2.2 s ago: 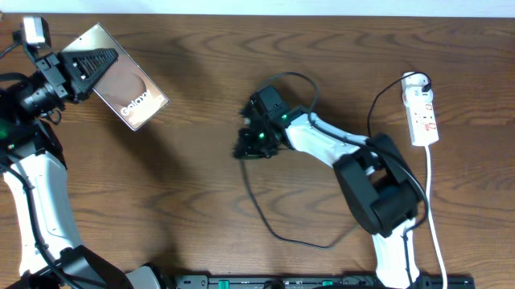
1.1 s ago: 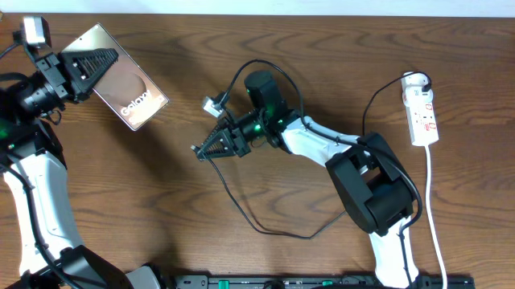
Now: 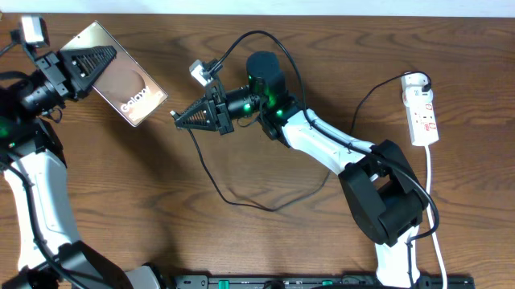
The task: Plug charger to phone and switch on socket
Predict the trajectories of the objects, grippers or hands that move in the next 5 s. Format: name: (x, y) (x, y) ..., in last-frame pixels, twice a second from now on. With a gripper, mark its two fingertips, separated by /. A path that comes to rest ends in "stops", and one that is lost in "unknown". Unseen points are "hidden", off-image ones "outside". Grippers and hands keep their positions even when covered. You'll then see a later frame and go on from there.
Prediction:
Galaxy smartphone: (115, 74) (114, 72) (113, 71) (116, 72) (119, 73) (121, 74) stops
black charging cable: (311, 193) (307, 191) (303, 189) stops
robot's left gripper: (113, 51)/(113, 51) (111, 48)/(110, 47) (112, 49)/(111, 49) (119, 51)/(119, 51) (121, 51)/(121, 51) (122, 52)/(122, 52) (122, 53)/(122, 53) (126, 53)/(126, 53) stops
robot's right gripper: (178, 123)/(178, 123) (170, 129)/(170, 129) (165, 132)/(165, 132) (165, 132)/(165, 132) (165, 132)/(165, 132) (168, 129)/(168, 129) (167, 126)/(167, 126) (166, 125)/(166, 125) (165, 127)/(165, 127) (165, 126)/(165, 126) (168, 123)/(168, 123)

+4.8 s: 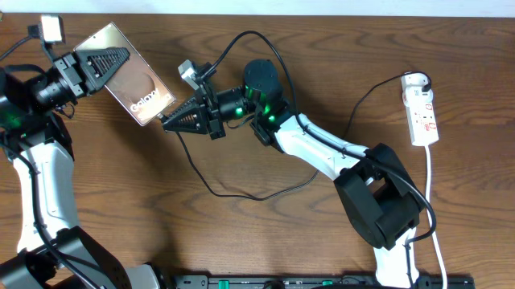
Galaxy smartphone: (125, 74) (126, 73) (127, 72) (128, 71) (129, 70) (129, 69) (133, 67) (135, 66) (136, 66) (142, 70) (137, 74)
robot's left gripper: (127, 53)/(127, 53) (128, 52)/(128, 52) (130, 51)/(130, 51) (132, 50)/(132, 50) (132, 50)/(132, 50) (131, 49)/(131, 49) (139, 46)/(139, 46) (139, 46)/(140, 46) (140, 47)/(140, 47) (147, 50)/(147, 50) (146, 53)/(146, 53)
robot's right gripper: (166, 125)/(166, 125) (168, 123)/(168, 123) (168, 123)/(168, 123) (170, 120)/(170, 120) (170, 119)/(170, 119) (170, 118)/(170, 118) (172, 115)/(172, 115) (172, 115)/(172, 115) (173, 116)/(173, 116) (173, 114)/(172, 109) (172, 118)/(172, 99)

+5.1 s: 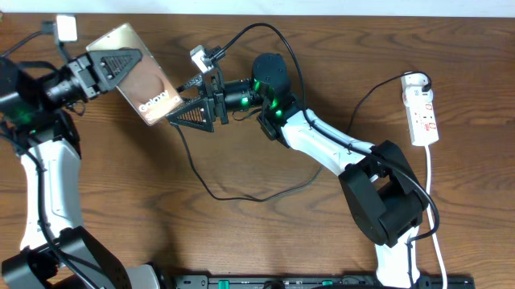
Galaxy smartphone: (135, 75) (117, 76) (115, 76) (119, 82) (133, 104) (145, 122) (153, 134) (157, 139) (158, 140) (161, 145) (164, 161)
black charging cable: (301, 187) (294, 181) (293, 181) (296, 184) (310, 197) (321, 209) (329, 215) (333, 217) (334, 218) (337, 220) (342, 226)
robot's left gripper: (137, 53)/(137, 53) (115, 55)/(115, 55) (115, 55)/(115, 55) (115, 55)/(116, 55) (132, 83)/(132, 83) (145, 103)/(145, 103) (152, 115)/(152, 114) (155, 122)/(155, 121) (154, 121)/(154, 121) (156, 126)/(156, 125) (158, 148)/(158, 147)
robot's right gripper: (172, 118)/(172, 99) (174, 115)/(175, 98) (202, 91)/(212, 86) (245, 88)/(266, 97) (279, 89)/(312, 93) (302, 95)/(341, 97) (296, 93)/(333, 94) stops

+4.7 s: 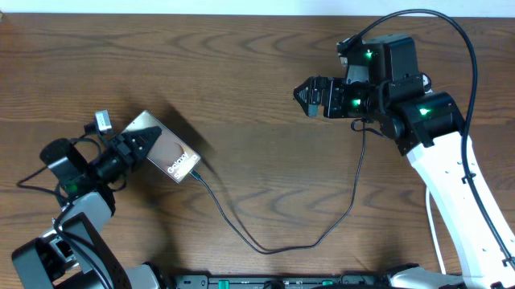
Galaxy smartphone: (162, 147) (165, 168) (165, 174) (166, 179) stops
black charging cable: (339, 222) (343, 228) (343, 229) stops
robot's left gripper: (158, 130)/(158, 129) (156, 157)/(156, 156) (153, 171)/(154, 170) (151, 176)/(153, 166) (149, 178)/(154, 157) (150, 184)/(155, 160) (150, 195)/(156, 169) (149, 207)/(156, 175) (110, 213)/(124, 178) (98, 121)/(132, 96) (175, 97)/(217, 97)
robot's right gripper: (296, 93)/(333, 94) (297, 93)/(334, 94) (298, 92)/(335, 94) (298, 92)/(336, 94) (298, 93)/(336, 94) (294, 95)/(332, 95) (294, 96)/(332, 96) (298, 99)/(338, 100) (303, 98)/(344, 98) (304, 98)/(345, 98) (306, 102)/(348, 102)

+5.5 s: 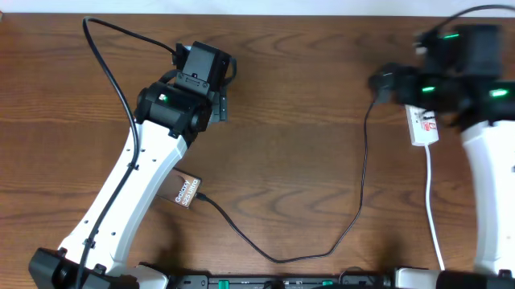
robot's right gripper: (371, 80)/(411, 90) (415, 85)/(450, 92) (408, 90)/(441, 95) (407, 97)/(439, 100) (400, 100)/(430, 104) (399, 98)/(428, 103) (401, 102)/(431, 107) (400, 98)/(428, 105) stops

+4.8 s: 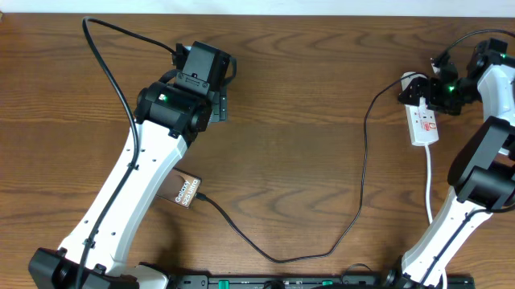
robot's left gripper: (167, 97)/(209, 98) (167, 97)/(209, 98) (167, 98)/(209, 98) (167, 97)/(209, 98) (167, 97)/(209, 98) (163, 103)/(206, 104) (136, 104)/(181, 94) (115, 140)/(159, 136) (124, 167)/(161, 160) (120, 170)/(156, 161) (120, 170)/(156, 161)
robot's right gripper: (399, 99)/(426, 107) (398, 99)/(426, 107) (415, 94)/(447, 107) (459, 68)/(504, 85) stops

